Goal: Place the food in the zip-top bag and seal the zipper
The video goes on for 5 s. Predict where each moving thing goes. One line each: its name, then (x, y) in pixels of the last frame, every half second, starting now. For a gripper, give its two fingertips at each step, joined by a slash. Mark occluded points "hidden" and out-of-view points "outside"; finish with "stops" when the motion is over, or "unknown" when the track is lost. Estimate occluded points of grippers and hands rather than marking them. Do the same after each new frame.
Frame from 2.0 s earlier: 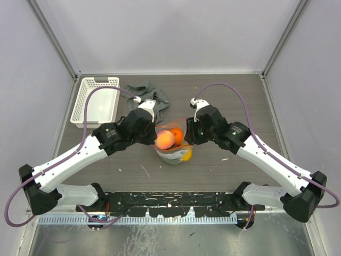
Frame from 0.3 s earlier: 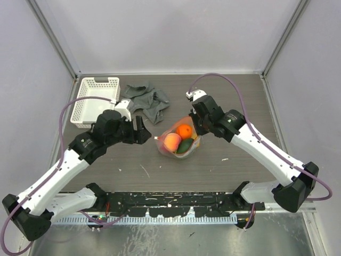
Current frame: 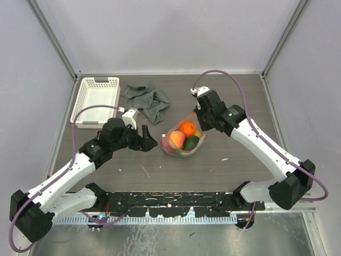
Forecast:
clear zip-top bag with orange zipper: (184, 137) (184, 137) (183, 139) (181, 140) (180, 141) (179, 141) (176, 141) stops
peach: (177, 139) (177, 140) (176, 140) (174, 140) (172, 140) (169, 140) (167, 140) stops
orange: (188, 130) (186, 130) (186, 131) (186, 133) (186, 134) (184, 135) (183, 135) stops
red apple: (168, 144) (169, 144) (167, 145) (165, 148) (163, 149) (162, 148) (161, 148) (160, 148) (160, 149) (162, 152) (162, 153)
dark green avocado: (190, 143) (190, 144) (190, 144) (191, 144) (190, 144) (188, 144) (185, 145) (184, 145) (184, 146) (185, 147) (185, 148)
yellow lemon: (196, 136) (196, 136) hidden hidden hidden hidden hidden hidden hidden (192, 149) (192, 149)
robot's left gripper: (144, 139)/(157, 142) (155, 137)/(165, 145) (164, 133)/(170, 143) (168, 137)/(169, 138) (162, 134)/(162, 135) (158, 136)/(159, 136) (157, 135)/(157, 136) (156, 136)/(156, 136) (155, 135)/(157, 137) (157, 136)/(162, 143) (157, 134)/(163, 142)
robot's right gripper: (203, 124)/(203, 124) (201, 126)/(201, 126) (201, 126)/(201, 126) (205, 128)/(206, 127) (209, 129)/(210, 129) (206, 128)/(211, 125) (190, 135)/(197, 126) (176, 152)/(178, 141) (178, 143)/(178, 142) (181, 142)/(181, 141) (182, 143)/(182, 143)

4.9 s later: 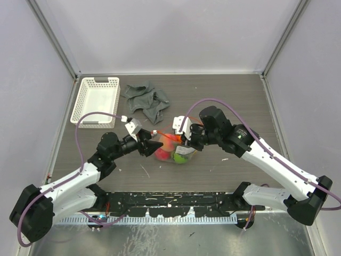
robot's left gripper: (157, 135)/(162, 142) (161, 138)/(161, 139) (161, 139)/(161, 139) (161, 139)/(161, 140) (161, 140)/(161, 140) (160, 140)/(161, 140) (159, 138)/(161, 142) (161, 138)/(164, 144) (162, 137)/(164, 141) (163, 137)/(164, 137) (162, 135)/(163, 135)
robot's right gripper: (182, 143)/(182, 143) (183, 144)/(183, 144) (180, 140)/(182, 133) (163, 138)/(163, 127) (155, 137)/(155, 130) (155, 136)/(155, 134) (156, 137)/(156, 134) (157, 137)/(157, 135) (157, 137)/(157, 135) (158, 136)/(158, 134) (166, 134)/(166, 132)

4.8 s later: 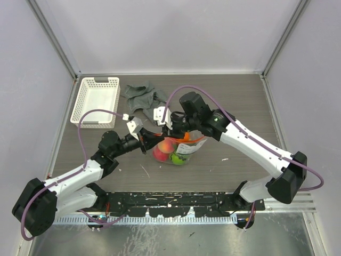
clear zip-top bag with orange zipper: (178, 147) (177, 146) (176, 146) (176, 146) (177, 146) (179, 144) (178, 131) (183, 128) (178, 139) stops
peach: (166, 145) (166, 142) (166, 142) (166, 141) (166, 141) (170, 138) (171, 124) (176, 125) (170, 136) stops
orange: (182, 138) (182, 137) (182, 137) (182, 136) (183, 136) (186, 134) (187, 123) (191, 120) (187, 131) stops
red apple: (161, 153) (160, 151) (159, 150) (160, 149) (161, 149) (164, 148) (163, 134) (170, 128) (167, 133) stops
small green toy watermelon: (178, 157) (177, 156) (176, 156) (177, 155) (177, 155) (181, 153) (178, 141) hidden hidden hidden hidden
dark green avocado: (186, 148) (185, 148) (184, 148) (184, 147) (185, 147) (187, 145) (185, 133) (186, 134) (184, 142) stops
yellow lemon: hidden hidden hidden (189, 151) (190, 152) (192, 150) (190, 142) hidden (195, 134) stops
robot's left gripper: (163, 136)/(163, 136) (161, 133)/(161, 134) (158, 133)/(158, 133) (156, 132)/(157, 133) (156, 133)/(156, 133) (157, 132)/(157, 132) (166, 106)/(166, 106) (163, 129)/(163, 130) (151, 145)/(153, 146) (129, 144)/(141, 147) (96, 135)/(114, 140)
robot's right gripper: (162, 135)/(162, 133) (173, 134)/(174, 132) (186, 135)/(186, 133) (198, 137)/(199, 135) (210, 140)/(212, 138) (213, 137)/(214, 135) (211, 115)/(213, 114) (205, 129)/(207, 128) (201, 147)/(203, 146) (201, 151)/(211, 146) (224, 133)/(245, 132)

